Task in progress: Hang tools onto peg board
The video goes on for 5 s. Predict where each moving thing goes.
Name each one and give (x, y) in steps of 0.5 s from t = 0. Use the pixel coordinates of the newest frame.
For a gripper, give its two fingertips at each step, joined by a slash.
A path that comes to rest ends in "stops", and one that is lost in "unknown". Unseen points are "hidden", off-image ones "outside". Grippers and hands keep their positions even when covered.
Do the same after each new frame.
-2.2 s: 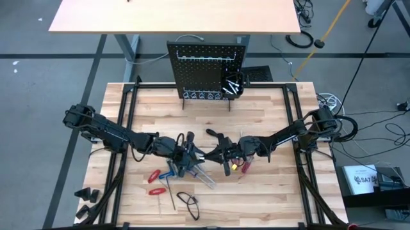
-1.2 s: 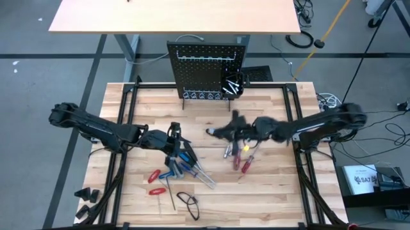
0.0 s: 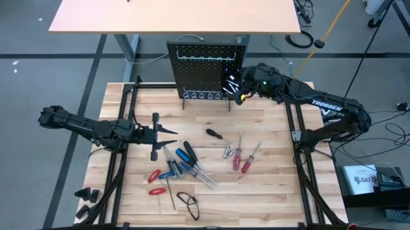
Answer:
robot's left gripper: (178, 133)/(178, 140) (178, 133)/(178, 140) (180, 135)/(180, 142) (187, 138)/(186, 144) (188, 133)/(188, 139) stops
robot's right gripper: (234, 79)/(235, 79) (233, 82)/(236, 78) (230, 113)/(233, 108) (230, 149)/(231, 143) (230, 158)/(230, 151) (230, 155)/(230, 147) (231, 158)/(230, 151) (229, 156)/(229, 154) (225, 142)/(225, 140) (229, 88)/(230, 86) (233, 80)/(235, 77)

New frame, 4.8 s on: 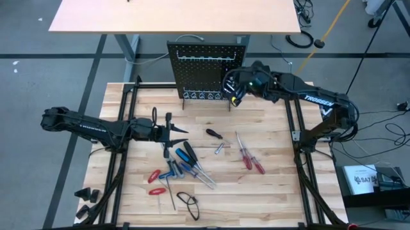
long silver socket: (219, 148) (219, 149) (220, 150) (220, 150) (220, 150) (220, 150) (221, 137) (224, 114) (227, 91) hidden hidden
robot's right gripper: (232, 81)/(234, 79) (231, 82)/(237, 75) (222, 125)/(223, 116) (219, 153)/(218, 144) (219, 158)/(216, 150) (218, 156)/(216, 148) (218, 153)/(218, 151) (209, 139)/(209, 137) (221, 96)/(222, 93) (228, 79)/(229, 77) (224, 80)/(226, 78)

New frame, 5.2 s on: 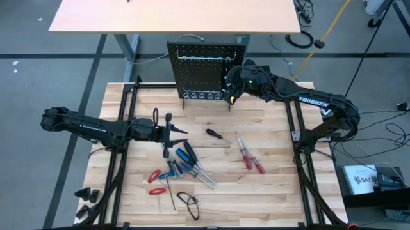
robot's left gripper: (188, 133)/(188, 139) (188, 133)/(188, 139) (188, 133)/(188, 139) (188, 133)/(188, 139) (188, 133)/(188, 139) (186, 134)/(186, 140) (187, 137)/(187, 143) (191, 139)/(190, 145) (191, 138)/(190, 144) (194, 145)/(192, 151) (187, 138)/(185, 145)
robot's right gripper: (225, 79)/(227, 77) (224, 80)/(228, 75) (220, 88)/(223, 83) (211, 110)/(213, 104) (206, 141)/(207, 135) (214, 144)/(215, 139) (217, 144)/(219, 139) (217, 136)/(219, 131) (217, 139)/(219, 135) (215, 136)/(216, 133) (210, 141)/(211, 137)

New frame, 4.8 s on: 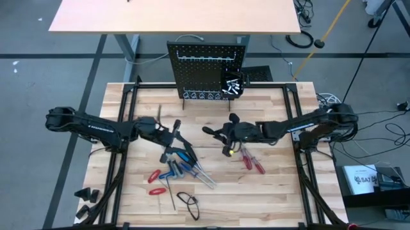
small black screwdriver: (214, 134) (208, 138) (205, 139) (205, 140) (206, 140) (205, 138) (205, 135) (204, 136) (204, 137) (203, 131) (203, 119)
robot's left gripper: (192, 145)/(190, 151) (193, 139)/(191, 146) (200, 135)/(198, 142) (203, 137)/(202, 144) (204, 136)/(203, 143) (204, 131)/(201, 143) (205, 127)/(203, 140) (205, 129)/(204, 140) (205, 132)/(204, 139) (206, 125)/(206, 131) (207, 120)/(209, 126)
robot's right gripper: (213, 136)/(214, 133) (204, 141)/(204, 137) (203, 141)/(203, 137) (203, 142)/(203, 138) (203, 141)/(203, 137) (203, 139)/(203, 135) (203, 136)/(204, 132) (202, 136)/(202, 132) (202, 136)/(202, 132) (206, 133)/(211, 120) (207, 136)/(211, 123)

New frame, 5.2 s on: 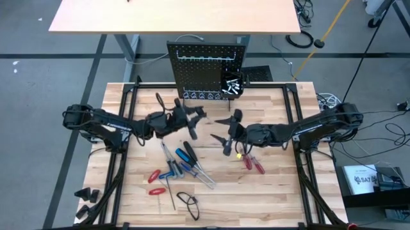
small black screwdriver: (202, 114) (204, 99) (211, 90) (216, 88) (217, 88) (218, 89) (218, 91) (218, 92) stops
robot's left gripper: (203, 107)/(206, 112) (204, 91)/(207, 95) (211, 83)/(214, 86) (215, 82)/(218, 85) (215, 80)/(219, 83) (217, 81)/(220, 84) (220, 85)/(223, 88) (222, 87)/(226, 91) (221, 91)/(227, 97) (221, 97)/(226, 105) (217, 107)/(221, 116)
robot's right gripper: (211, 133)/(215, 121) (236, 124)/(242, 114) stops

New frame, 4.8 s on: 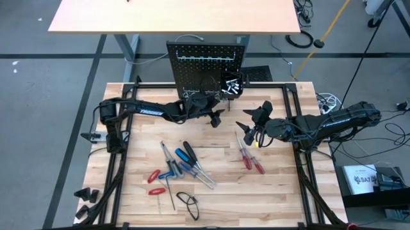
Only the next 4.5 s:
large black screwdriver: (194, 157) (194, 157) (194, 157) (194, 157) (194, 156) (195, 155) (196, 154) (197, 148) (195, 128) (216, 94)
robot's left gripper: (220, 102)/(225, 110) (207, 117)/(210, 127) (183, 111)/(188, 122) (187, 131)/(187, 143) (182, 131)/(181, 143) (182, 132)/(181, 143) (182, 132)/(181, 143) (182, 131)/(181, 142) (174, 122)/(174, 134) (171, 121)/(172, 133)
robot's right gripper: (236, 122)/(243, 111) (233, 127)/(239, 117) (220, 143)/(225, 133) (204, 152)/(207, 142) (190, 146)/(196, 138) (188, 149)/(195, 141) (196, 149)/(199, 144) (196, 148)/(198, 143) (188, 128)/(191, 122) (207, 88)/(211, 83)

